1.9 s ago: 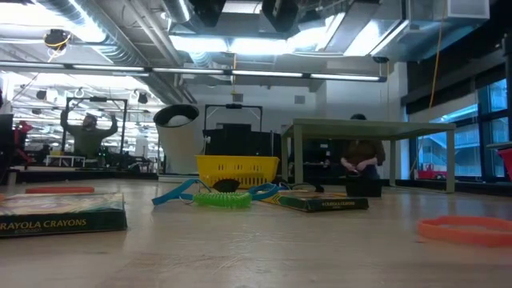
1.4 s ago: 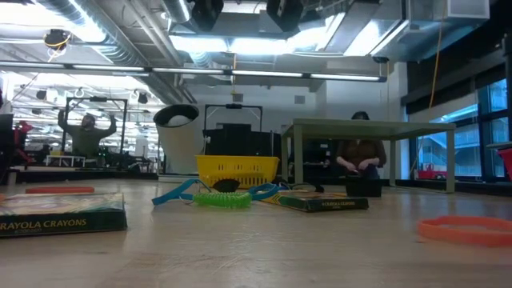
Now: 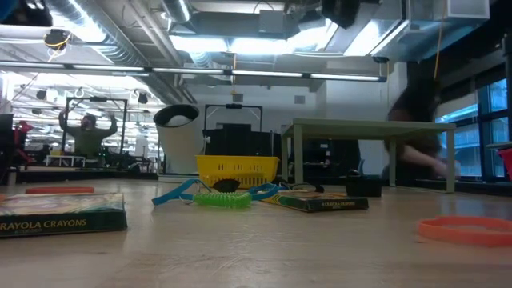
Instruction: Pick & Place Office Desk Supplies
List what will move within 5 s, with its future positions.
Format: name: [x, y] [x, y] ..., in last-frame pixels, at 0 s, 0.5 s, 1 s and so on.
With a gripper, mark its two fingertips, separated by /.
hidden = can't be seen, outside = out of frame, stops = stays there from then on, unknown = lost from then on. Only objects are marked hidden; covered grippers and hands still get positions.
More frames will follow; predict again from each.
Crayola crayon box: [54, 213] [54, 213] [54, 213] [54, 213] [54, 213] [54, 213] [54, 213] [54, 213] [53, 213] [50, 213] [90, 174]
black cap: hidden hidden hidden hidden hidden [123, 110] [130, 135] [136, 151] [131, 156] [123, 159] [130, 132]
robot's left gripper: outside outside outside outside [51, 82]/[47, 59] [107, 139]/[101, 126] [86, 185]/[68, 173] [88, 201]/[71, 189] [73, 203]/[56, 188] [76, 198]/[75, 198] [90, 119]/[90, 119]

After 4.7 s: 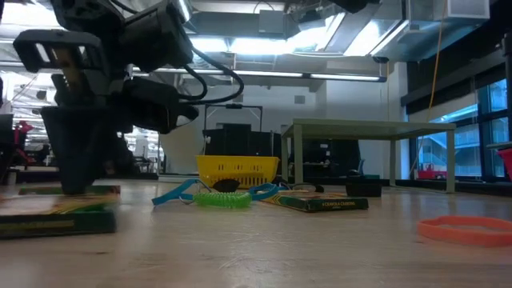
Crayola crayon box: [50, 213] [117, 148] [185, 83] [234, 80] [257, 105] [271, 130] [268, 154] [263, 154] [250, 157] [243, 168] [242, 178]
black cap: [120, 160] [137, 113] [155, 66] [177, 65] [202, 93] [215, 115] [206, 138] [200, 138] [181, 134] [180, 129] [193, 129]
robot's left gripper: [65, 193]/[65, 193] [120, 59]/[120, 59] outside [228, 42]/[228, 42] [259, 60]/[259, 60] [265, 94]/[265, 94] [260, 123]/[260, 123] [253, 127]/[253, 127] [222, 133]/[223, 133] [217, 141]/[223, 134] [238, 100]/[242, 83]

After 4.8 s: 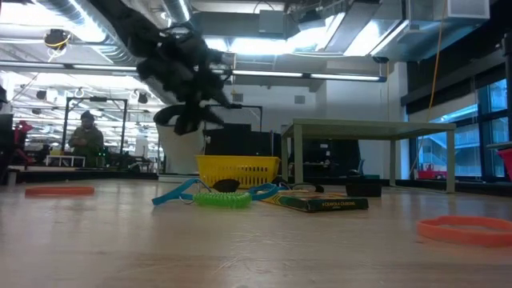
Crayola crayon box: [313, 200] [313, 200] [313, 200] [313, 200] [313, 200] [314, 198] [316, 195] [322, 192] [358, 176] [382, 154] [364, 144]
light blue wristband: [263, 191] [263, 191] [263, 191] [263, 191] [263, 191] [263, 191] [263, 191] [263, 186] [294, 164] [332, 143] [330, 138]
black cap: [186, 125] [202, 134] [218, 143] [234, 153] [237, 152] [238, 157] [238, 163] [240, 161] [260, 141] [280, 123] [272, 128]
robot's left gripper: [226, 120]/[231, 105] [250, 112]/[254, 101] [272, 157]/[277, 148] [265, 186]/[268, 181] [274, 186]/[279, 182] [267, 195]/[272, 192] [267, 211]/[267, 211] [271, 188]/[271, 188] [326, 132]/[326, 132] [340, 131]/[340, 131] [368, 102]/[368, 102]

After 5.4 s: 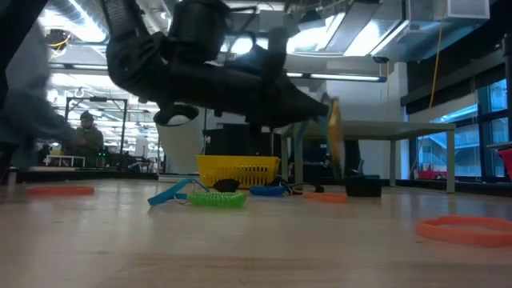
Crayola crayon box: [336, 141] [338, 145] [341, 149] [345, 134] [337, 132] [334, 137] [338, 139] [340, 141] [344, 140] [350, 145] [353, 165]
light blue wristband: [311, 142] [313, 142] [314, 143] [322, 126] [323, 119] [324, 122] [325, 126] [326, 126] [325, 125] [319, 132] [306, 159]
black cap: [254, 142] [253, 145] [252, 148] [256, 144] [258, 142] [258, 142] [257, 143] [257, 143] [258, 144] [254, 151] [240, 169]
robot's left gripper: [328, 101]/[328, 101] [325, 115]/[325, 115] [328, 109]/[328, 109] [332, 90]/[332, 90] [332, 85]/[332, 85] [332, 90]/[332, 90] [331, 93]/[331, 93] [332, 91]/[332, 91] [333, 87]/[333, 86] [332, 99]/[332, 99] [313, 158]/[313, 158]
robot's right gripper: outside outside [359, 65]/[359, 65] [346, 96]/[346, 96] [340, 113]/[340, 113] [319, 105]/[319, 105] [315, 100]/[316, 102] [321, 105]/[330, 112] [325, 112]/[326, 112] [307, 102]/[307, 103] [306, 106]/[306, 107]

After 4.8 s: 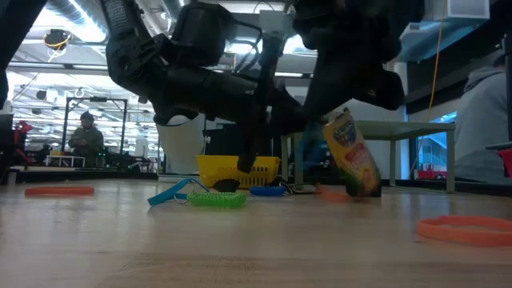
Crayola crayon box: [352, 154] [354, 181] [355, 186] [357, 192] [359, 193] [378, 178] [385, 176] [384, 176] [383, 177] [388, 199] [390, 204]
light blue wristband: [312, 146] [298, 179] [298, 184] [298, 189] [299, 189] [318, 168] [323, 163] [330, 161] [319, 159] [324, 187] [326, 194]
black cap: [246, 161] [230, 182] [231, 182] [232, 182] [232, 182] [252, 169] [258, 170] [260, 184] stops
robot's left gripper: [324, 127]/[325, 127] [312, 160]/[312, 159] [303, 173]/[310, 160] [297, 180]/[304, 170] [300, 178]/[300, 177] [325, 143]/[325, 143] [332, 136]/[332, 136] [330, 136]/[330, 136] [334, 129]/[334, 128] [334, 126]/[334, 126] [303, 179]/[303, 179]
robot's right gripper: [306, 118]/[306, 118] [314, 91]/[314, 91] [317, 75]/[317, 75] [320, 57]/[320, 57] [320, 57]/[320, 57] [323, 54]/[323, 55] [353, 68]/[353, 68] [345, 122]/[346, 122] [334, 135]/[334, 135] [323, 138]/[323, 138] [344, 131]/[345, 131]

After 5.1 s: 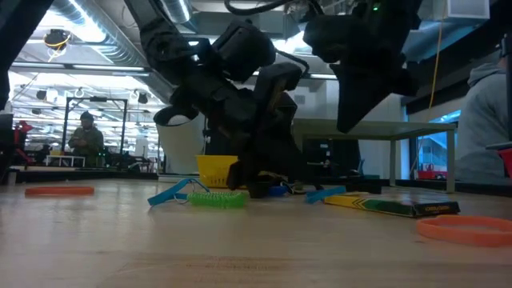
black cap: [260, 187] [273, 186] [273, 186] [273, 186] [273, 186] [273, 186] hidden hidden hidden hidden hidden
robot's left gripper: [307, 176]/[307, 176] [332, 128]/[335, 111] [278, 68]/[280, 56] [246, 109]/[248, 102] [264, 159]/[273, 151] [261, 179]/[271, 174] [261, 193]/[264, 192] [279, 105]/[279, 105] [279, 24]/[279, 24] outside outside
robot's right gripper: [343, 131]/[343, 132] [341, 95]/[342, 95] [357, 59]/[358, 60] [362, 62]/[362, 63] [363, 63]/[364, 64] [364, 64]/[364, 64] [365, 64]/[366, 65] [370, 50]/[370, 51] outside outside outside

